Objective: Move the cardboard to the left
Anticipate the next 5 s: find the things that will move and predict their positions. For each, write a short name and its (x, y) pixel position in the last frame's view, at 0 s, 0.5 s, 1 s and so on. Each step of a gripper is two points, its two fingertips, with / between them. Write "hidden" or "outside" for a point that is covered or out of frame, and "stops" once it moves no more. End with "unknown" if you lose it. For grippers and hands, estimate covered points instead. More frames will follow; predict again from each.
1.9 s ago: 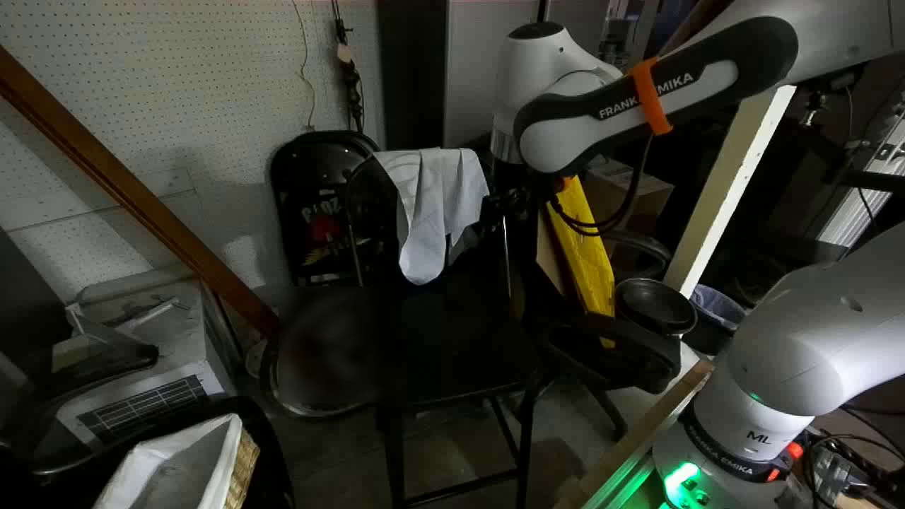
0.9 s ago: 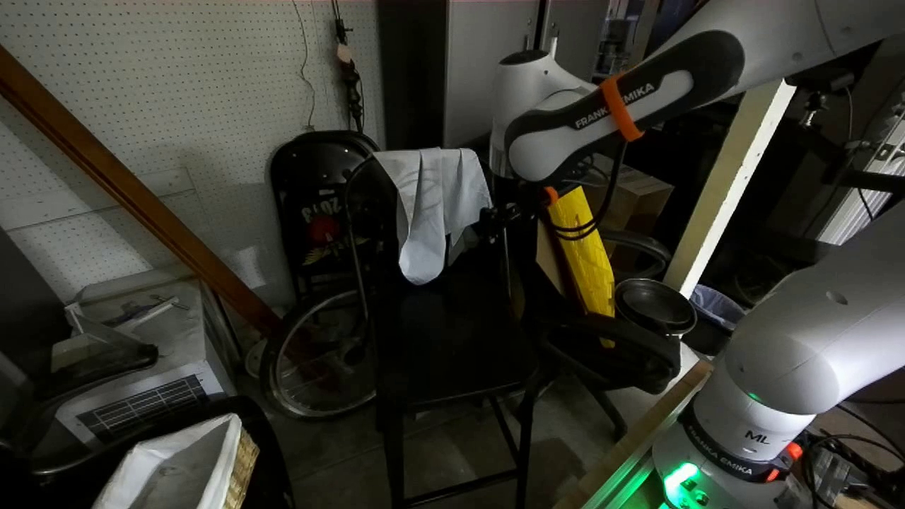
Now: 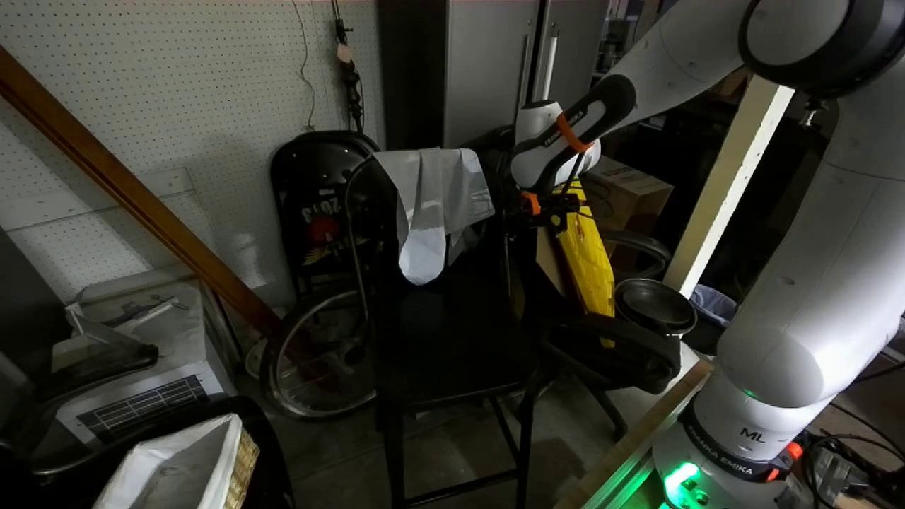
gripper: (552, 244)/(518, 247) (555, 241)/(524, 241) (555, 245)/(525, 246) (554, 251)/(537, 250) (549, 246)/(547, 246) (548, 236)/(546, 236) (558, 212)/(556, 212) (566, 190)/(564, 190) (564, 190)/(563, 190) (563, 185)/(561, 186) (559, 184)/(557, 185)

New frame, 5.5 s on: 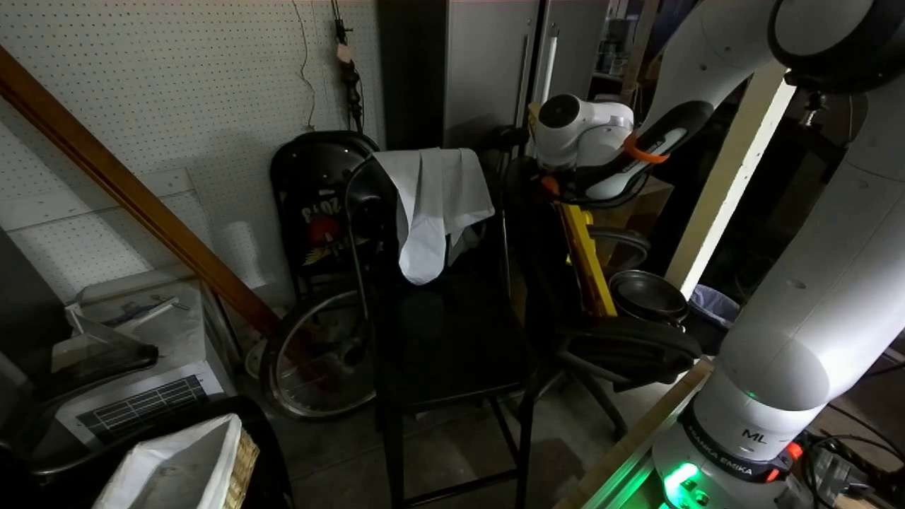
brown cardboard sheet: (567, 232) (556, 234) (545, 236) (547, 224) (551, 210) (554, 190) (554, 165) (553, 143) (550, 113) (524, 95) (491, 81)
gripper: (555, 189)/(553, 189) (533, 212)/(532, 212) (527, 208)/(525, 208) (545, 186)/(543, 186) (547, 153)/(545, 153) (549, 117)/(547, 118) (558, 97)/(556, 98) (568, 80)/(566, 80) (575, 50)/(572, 50) (560, 33)/(557, 34) (523, 32)/(520, 34)

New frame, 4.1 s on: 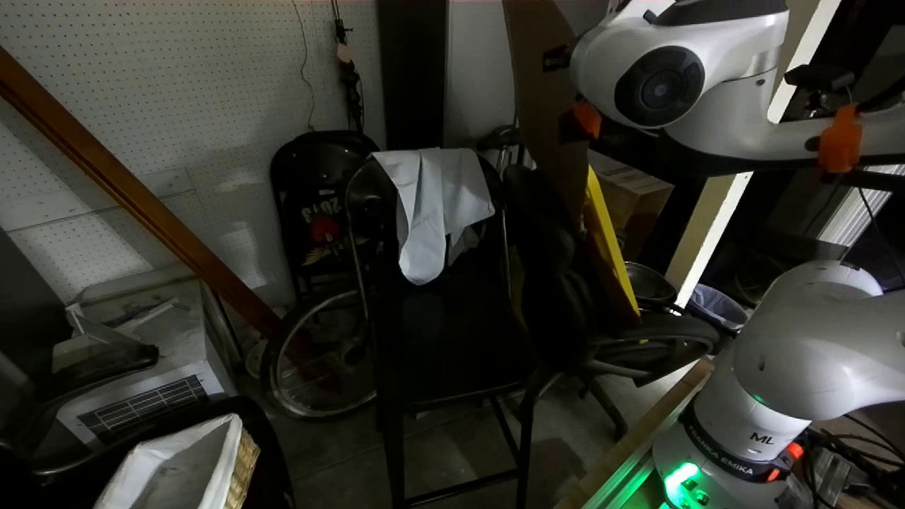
brown cardboard sheet: (549, 105) (515, 91) (482, 77) (446, 77) (404, 104) (362, 132) (360, 154) (343, 194) (338, 242) (337, 291) (364, 347)
yellow plastic lid: (595, 228) (591, 229) (586, 230) (582, 230) stops
gripper: (572, 45)/(570, 45) (552, 32)/(549, 33) (511, 35)/(508, 37) (469, 78)/(467, 80) (458, 146)/(457, 149) (472, 161)/(472, 164) (465, 174)/(465, 177) (443, 222)/(443, 225) (438, 250)/(439, 253) (466, 292)/(468, 295) (507, 332)/(509, 335)

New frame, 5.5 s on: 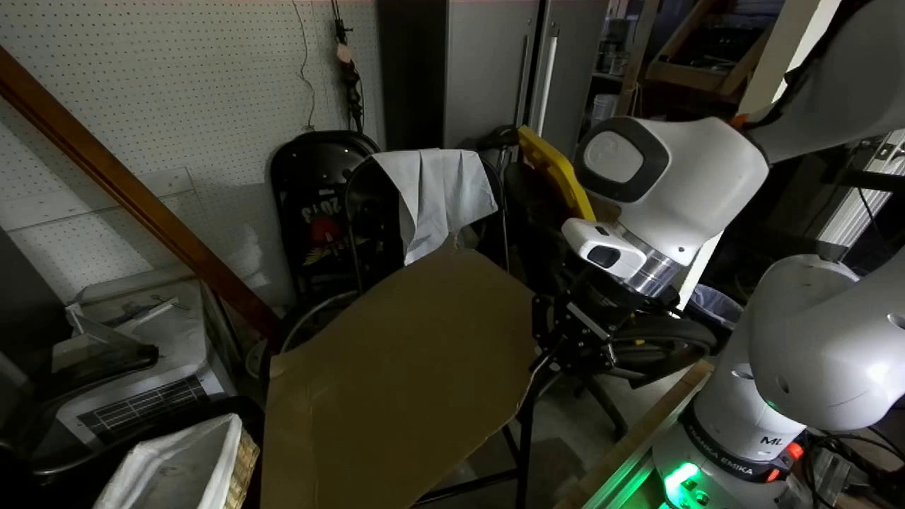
brown cardboard sheet: (396, 387) (401, 409) (404, 420) (415, 418) (421, 416) (427, 414) (445, 408) (469, 408) (471, 408) stops
gripper: (534, 371)/(537, 373) (551, 406)/(554, 408) (562, 426)/(565, 428) (574, 438)/(576, 439) (572, 436)/(574, 438) (577, 436)/(579, 437) (603, 440)/(605, 441) (631, 445)/(631, 445) (627, 439)/(632, 442) (636, 418)/(644, 426) (664, 397)/(669, 408)

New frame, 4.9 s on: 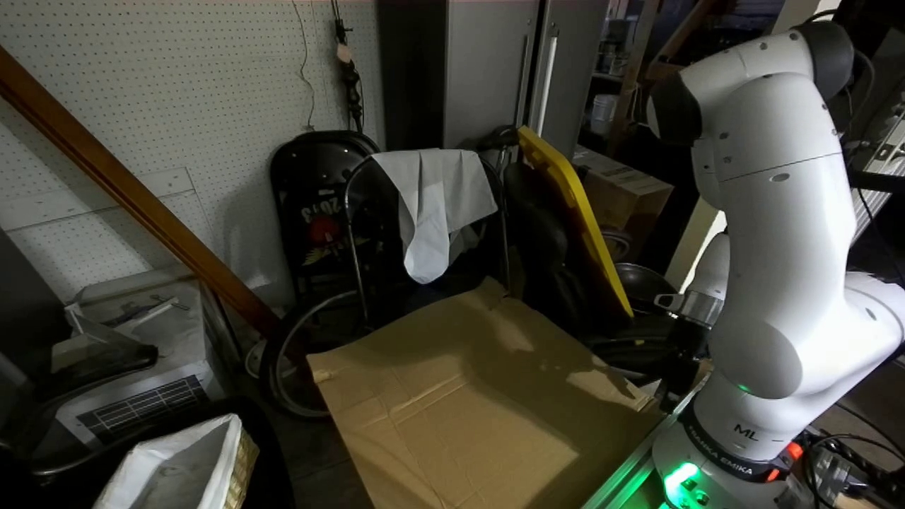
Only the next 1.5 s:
gripper: (661, 401)/(666, 412) (682, 359)/(688, 376) (680, 324)/(687, 349) (670, 303)/(680, 334)

